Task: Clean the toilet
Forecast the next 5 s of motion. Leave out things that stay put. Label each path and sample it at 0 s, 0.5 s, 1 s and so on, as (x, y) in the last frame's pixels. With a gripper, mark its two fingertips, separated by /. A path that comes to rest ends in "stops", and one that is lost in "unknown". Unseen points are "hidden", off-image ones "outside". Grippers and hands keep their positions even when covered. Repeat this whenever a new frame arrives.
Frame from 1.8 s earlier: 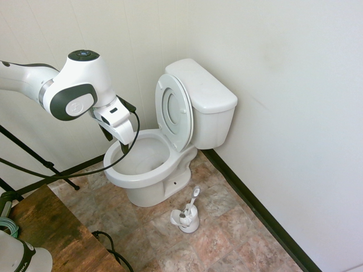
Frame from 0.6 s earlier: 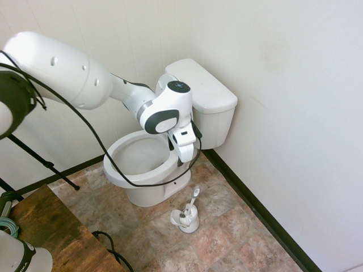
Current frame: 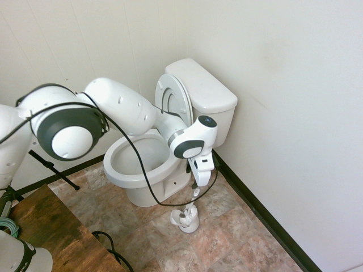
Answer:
white toilet brush: (189, 207) (189, 207) (189, 207) (189, 207) (189, 207) (189, 207) (189, 206) (184, 205) (182, 201) (178, 187) (162, 157)
robot gripper: (187, 173)/(193, 189) (189, 179)/(194, 194) (190, 185)/(196, 199) (191, 186)/(195, 198) (192, 187)/(194, 196) (193, 189)/(194, 192) (190, 189)/(192, 192) (183, 189)/(186, 192) (177, 185)/(180, 189) (167, 168)/(171, 172) (145, 135)/(149, 139)

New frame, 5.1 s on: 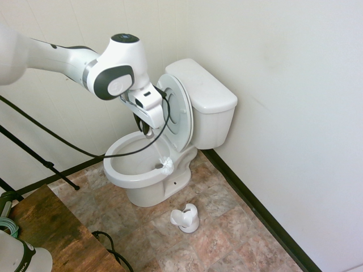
white toilet brush: (159, 152) (139, 131) (143, 137) (147, 139) (149, 140) (145, 146) (141, 152) (149, 154) (162, 154) (160, 148) (152, 142)
robot gripper: (142, 131)/(146, 135) (122, 110)/(126, 113) (130, 117)/(134, 119) (137, 120)/(140, 122) (138, 122)/(141, 124) (133, 127)/(136, 129) (129, 132)/(132, 135) (140, 135)/(143, 138) (157, 137)/(160, 141) (155, 129)/(158, 131) (147, 121)/(150, 124)

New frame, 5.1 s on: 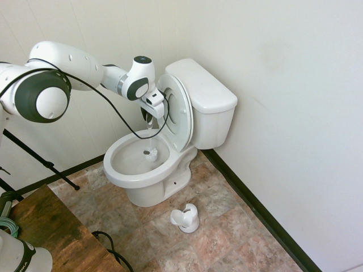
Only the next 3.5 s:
white toilet brush: (151, 142) (145, 135) (154, 147) (168, 165) (174, 179) (180, 193) (186, 202) (191, 204)
robot gripper: (146, 120)/(149, 123) (136, 112)/(140, 115) (144, 122)/(147, 125) (160, 139)/(164, 143) (170, 155)/(174, 159) (181, 171)/(184, 175) (190, 181)/(192, 185) (196, 185)/(198, 189)

